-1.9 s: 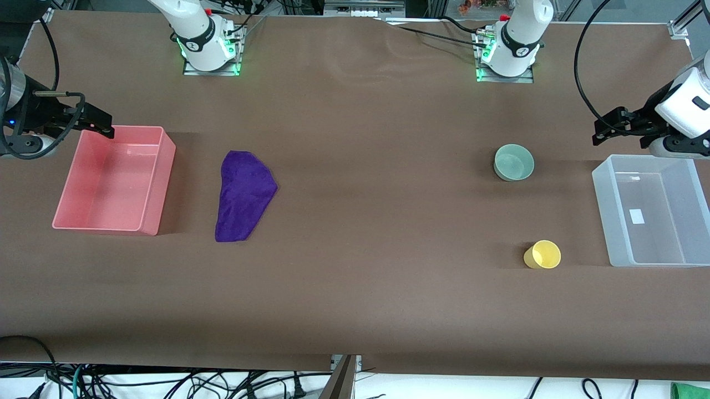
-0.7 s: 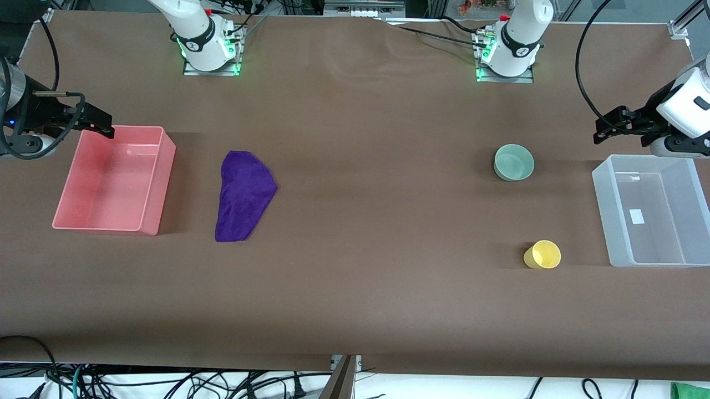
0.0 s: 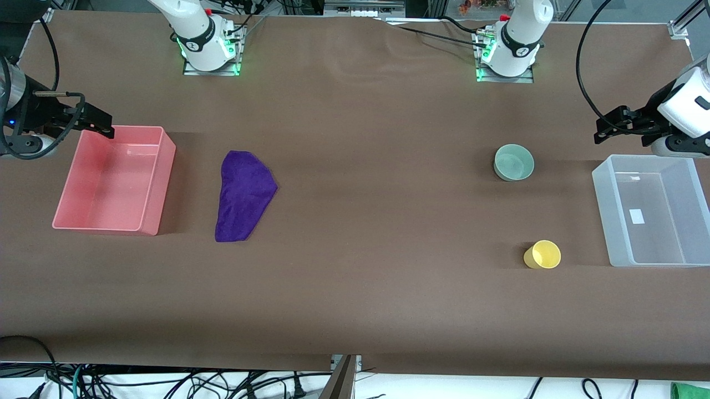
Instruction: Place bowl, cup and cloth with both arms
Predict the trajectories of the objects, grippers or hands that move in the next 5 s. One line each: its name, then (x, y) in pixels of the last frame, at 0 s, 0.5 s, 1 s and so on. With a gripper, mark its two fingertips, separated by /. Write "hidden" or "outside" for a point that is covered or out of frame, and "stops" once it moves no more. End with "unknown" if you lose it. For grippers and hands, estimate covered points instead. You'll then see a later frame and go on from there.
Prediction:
green bowl: (514, 163) (514, 163) (514, 163) (514, 163) (514, 163) (514, 163) (514, 163) (515, 163) (520, 164) (604, 170) (670, 182)
robot's left gripper: (597, 139)/(641, 141) (599, 137)/(642, 139) (598, 133)/(641, 135) (597, 131)/(640, 132) (578, 138)/(617, 139) (537, 163)/(567, 166) (529, 160)/(550, 165) (530, 166)/(536, 167) (534, 168)/(535, 168) (615, 164)/(616, 165) (700, 192)/(700, 193)
robot's right gripper: (64, 136)/(110, 134) (64, 136)/(110, 134) (64, 136)/(110, 134) (64, 136)/(110, 134) (63, 136)/(109, 135) (75, 150)/(118, 149) (123, 181)/(160, 180) (179, 193)/(211, 191) (207, 197)/(237, 197) (228, 195)/(255, 197) (239, 197)/(252, 199)

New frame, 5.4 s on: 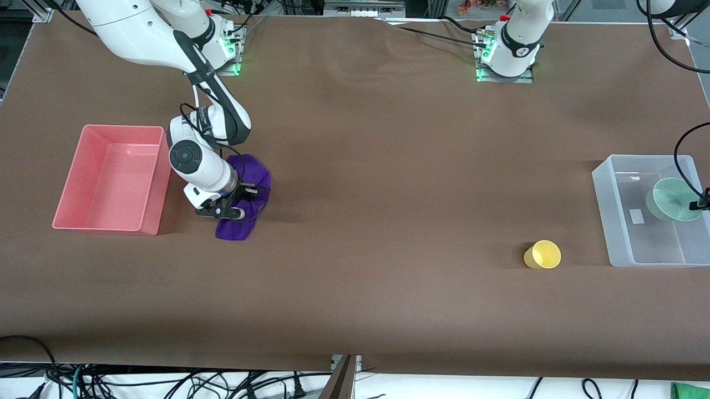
green bowl: (673, 199) (664, 209) (654, 213) (645, 211) (642, 209) (642, 209) (642, 209) hidden hidden (642, 209) (642, 209)
yellow cup: (543, 255) (543, 255) (543, 255) (543, 255) (543, 255) (543, 255) (543, 255) (543, 255) (574, 240) (618, 218) (646, 205)
purple cloth: (243, 196) (213, 199) (158, 186) (115, 169) (114, 171) (123, 178) (127, 183) stops
robot's left gripper: (692, 206)/(693, 207) (684, 215)/(685, 215) (674, 221)/(675, 222) (656, 216)/(657, 216) (666, 216)/(686, 224) (638, 224)/(671, 234) (580, 245)/(609, 251) (543, 258)/(562, 259) (553, 256)/(554, 256) (625, 221)/(626, 221) (695, 190)/(696, 191)
robot's right gripper: (244, 199)/(248, 199) (218, 198)/(222, 198) (146, 184)/(150, 183) (100, 168)/(104, 168) (105, 164)/(109, 164) (117, 173)/(120, 172) (101, 181)/(123, 176) (78, 183)/(114, 175) (92, 163)/(133, 156) (67, 147)/(113, 140) (67, 141)/(113, 135)

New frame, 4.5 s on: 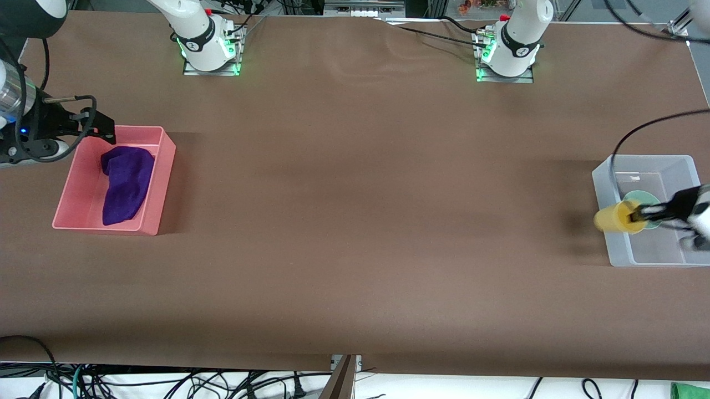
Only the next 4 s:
yellow cup: (620, 217) (647, 204) (657, 198) (646, 201) stops
robot's left gripper: (630, 218)/(632, 218) (695, 190)/(696, 190) (664, 202)/(666, 202) (657, 201)/(669, 205) (675, 195)/(708, 206) (646, 192)/(687, 198) (612, 163)/(654, 166) (595, 147)/(640, 151) (585, 140)/(628, 144)

